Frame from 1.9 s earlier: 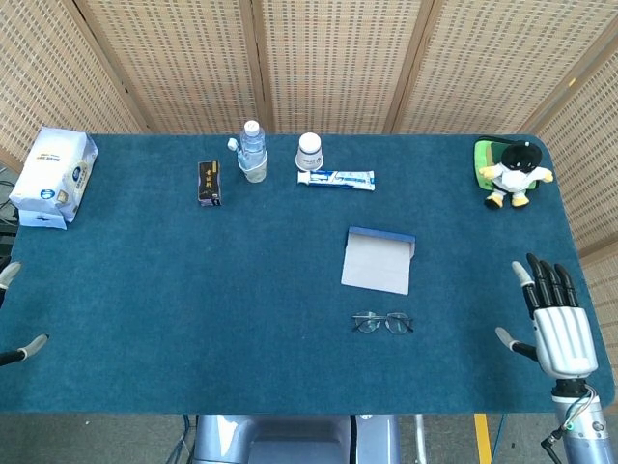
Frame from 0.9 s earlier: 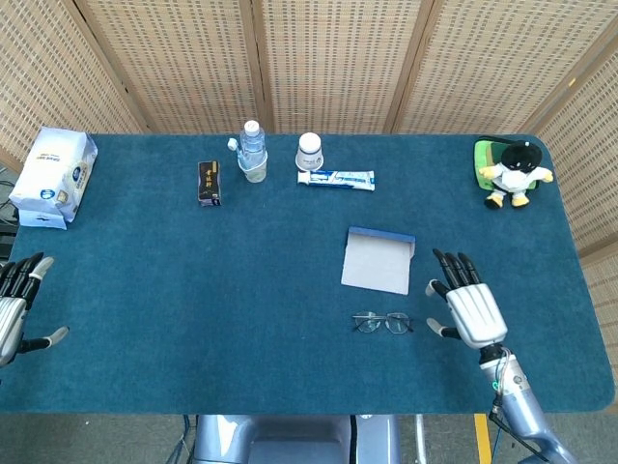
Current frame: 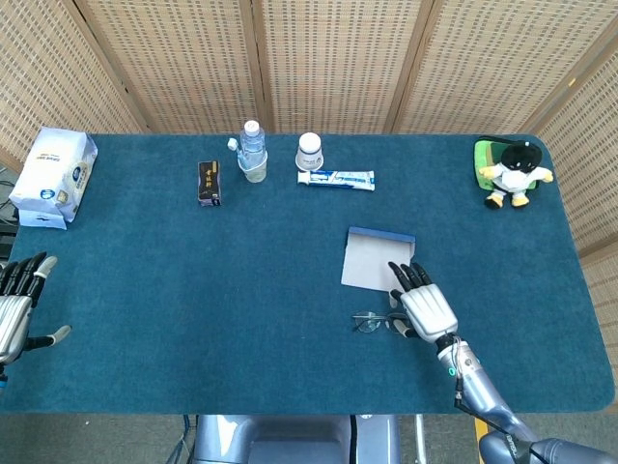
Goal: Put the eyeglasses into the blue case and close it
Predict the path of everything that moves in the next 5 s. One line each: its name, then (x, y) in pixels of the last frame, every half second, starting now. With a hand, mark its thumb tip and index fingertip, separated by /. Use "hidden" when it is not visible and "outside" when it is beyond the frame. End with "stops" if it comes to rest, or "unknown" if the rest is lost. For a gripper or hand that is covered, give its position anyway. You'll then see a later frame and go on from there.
thin-framed eyeglasses: (382, 323) (382, 323) (382, 323) (382, 323) (382, 322) (381, 319) (380, 303) (380, 276) (381, 258) (383, 258) (381, 253)
left robot hand: (70, 328)/(55, 258) (69, 327)/(55, 258) (69, 327)/(54, 257) (69, 327)/(54, 257) (70, 327)/(54, 257) (70, 327)/(54, 257) (68, 326)/(53, 256) (65, 322)/(50, 253) (63, 319)/(47, 250) stops
right robot hand: (395, 323)/(393, 304) (385, 325)/(383, 309) (380, 325)/(377, 312) (378, 324)/(376, 313) (377, 323)/(376, 313) (376, 320)/(375, 312) (375, 306)/(374, 297) (378, 280)/(376, 270) (381, 264)/(378, 253) (382, 261)/(380, 251) (381, 257)/(378, 247)

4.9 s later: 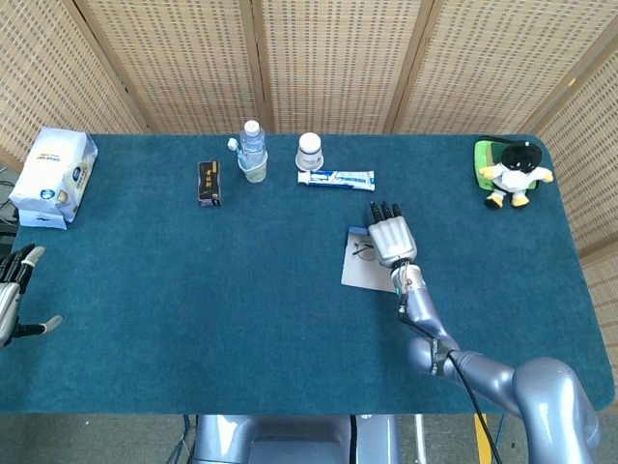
left robot hand: (61, 317)/(43, 248) (60, 317)/(41, 247) (62, 318)/(43, 248) (60, 319)/(42, 249) (61, 321)/(43, 250) (59, 318)/(40, 248) (58, 317)/(39, 247) (59, 317)/(39, 247) (58, 316)/(37, 247) (55, 315)/(35, 246) (53, 313)/(32, 245)
right robot hand: (380, 256)/(378, 246) (381, 259)/(378, 249) (378, 257)/(364, 212) (379, 255)/(365, 207) (388, 262)/(374, 201) (387, 254)/(372, 189) (377, 257)/(362, 196) (371, 258)/(356, 198) (369, 262)/(350, 201) (368, 268)/(347, 210) (369, 257)/(352, 200)

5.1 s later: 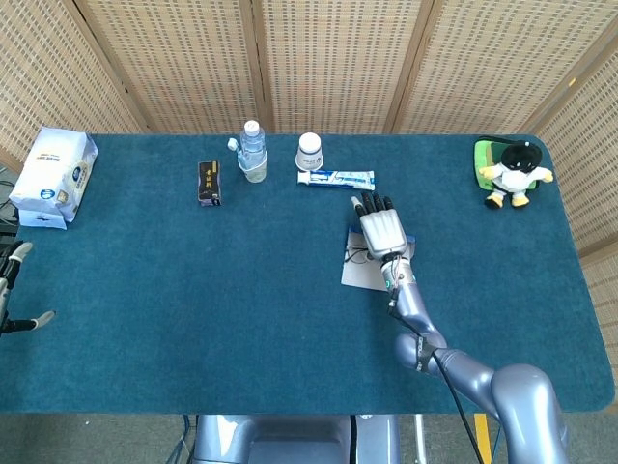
thin-framed eyeglasses: (374, 256) (379, 245) (379, 245) (379, 245) (379, 245) (379, 245) (379, 245) (380, 242) (382, 236) (383, 231) (382, 231)
blue glasses case: (379, 260) (379, 260) (379, 260) (379, 260) (379, 260) (379, 260) (379, 260) (380, 257) (381, 250) (382, 240) (381, 240)
right robot hand: (369, 255)/(353, 198) (380, 243)/(378, 185) (376, 249)/(368, 190) (372, 281)/(355, 225) (360, 293)/(341, 247) (362, 291)/(343, 251) (364, 290)/(348, 256) (366, 286)/(354, 256) (370, 278)/(359, 247) (372, 263)/(363, 230) (373, 261)/(365, 228)

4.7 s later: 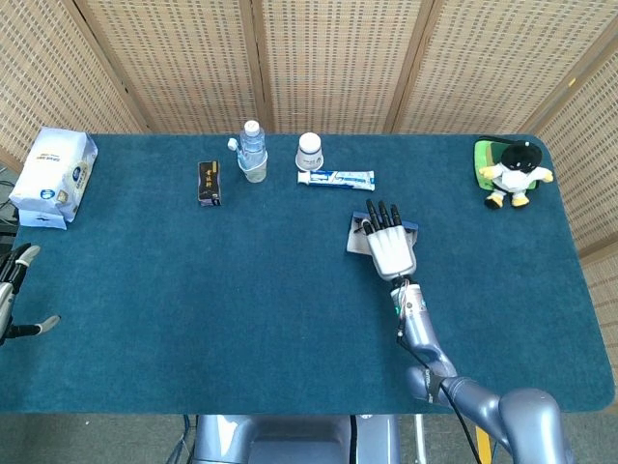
thin-framed eyeglasses: (383, 229) (381, 232) (381, 253) (387, 292) (392, 294) (390, 284) (389, 274) (389, 276) hidden hidden hidden
blue glasses case: (382, 237) (380, 242) (383, 263) (391, 301) (397, 302) (395, 292) (392, 280) (390, 276) (390, 276) (390, 274) (388, 268)
right robot hand: (373, 257)/(364, 223) (373, 264)/(366, 232) (383, 289)/(374, 260) (392, 324)/(383, 302) (393, 324)/(380, 299) (386, 311)/(370, 285) (383, 300)/(365, 272) (377, 286)/(355, 252) (377, 281)/(355, 242) (376, 278)/(354, 239) (375, 271)/(355, 229)

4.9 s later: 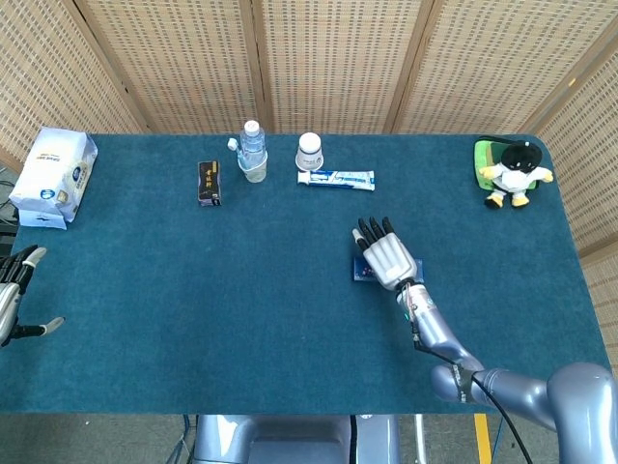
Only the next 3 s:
right robot hand: (375, 273)/(354, 231) (377, 265)/(357, 219) (388, 281)/(366, 230) (389, 284)/(372, 240) (387, 286)/(373, 246) (411, 288)/(400, 233) (436, 286)/(428, 218)

